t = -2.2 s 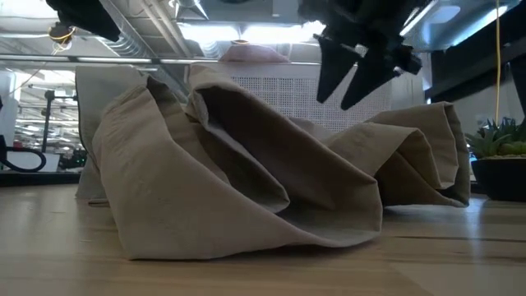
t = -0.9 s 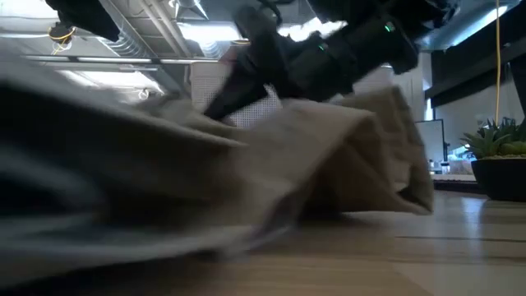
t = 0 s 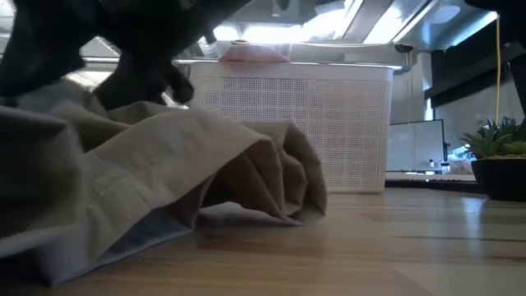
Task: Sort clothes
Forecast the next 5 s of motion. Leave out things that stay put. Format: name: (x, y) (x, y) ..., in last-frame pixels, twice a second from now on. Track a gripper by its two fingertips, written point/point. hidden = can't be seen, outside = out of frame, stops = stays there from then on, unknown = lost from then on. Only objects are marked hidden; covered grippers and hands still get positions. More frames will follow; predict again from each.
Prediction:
khaki shorts: (140, 177) (160, 181) (172, 131) (183, 81) (194, 31) (256, 35) (294, 40) (299, 49) (303, 57) (301, 50) (297, 43)
pink garment: (254, 56) (254, 56) (254, 56) (254, 57) (254, 58) (254, 60) (255, 61) (257, 61) (258, 60) (258, 60) (265, 54)
right gripper: (0, 104)/(84, 117) (85, 161)/(97, 166) outside outside outside outside outside outside (284, 39)/(313, 39) (282, 43)/(300, 45) (273, 48)/(286, 52)

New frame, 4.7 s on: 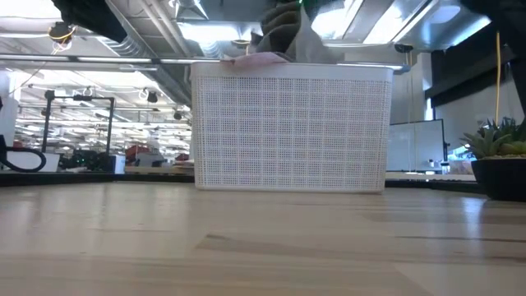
khaki shorts: (299, 46) (296, 41) (294, 37) stops
white laundry basket: (291, 127) (301, 123) (307, 121) stops
pink garment: (258, 60) (269, 50) (276, 44) stops
left gripper: (120, 44)/(127, 35) (120, 43)/(127, 35) (119, 48)/(125, 41) (92, 50)/(117, 38) (72, 52)/(114, 29) (89, 64)/(126, 27) (92, 68)/(122, 28) (96, 72)/(118, 29) (96, 78)/(118, 37) (105, 87)/(122, 44) (109, 98)/(137, 65)
right gripper: (281, 44)/(293, 49) (268, 51)/(281, 54) (264, 42)/(280, 45) (274, 18)/(297, 21) (298, 5)/(327, 13) (344, 2)/(379, 21) (377, 7)/(406, 38) (411, 13)/(434, 56) (422, 46)/(435, 91) (425, 79)/(433, 104) (422, 80)/(426, 98)

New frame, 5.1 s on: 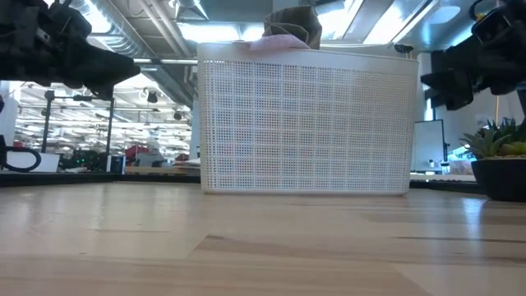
right gripper: (421, 79)/(425, 95) (425, 69)/(425, 95) (429, 60)/(425, 94) stops

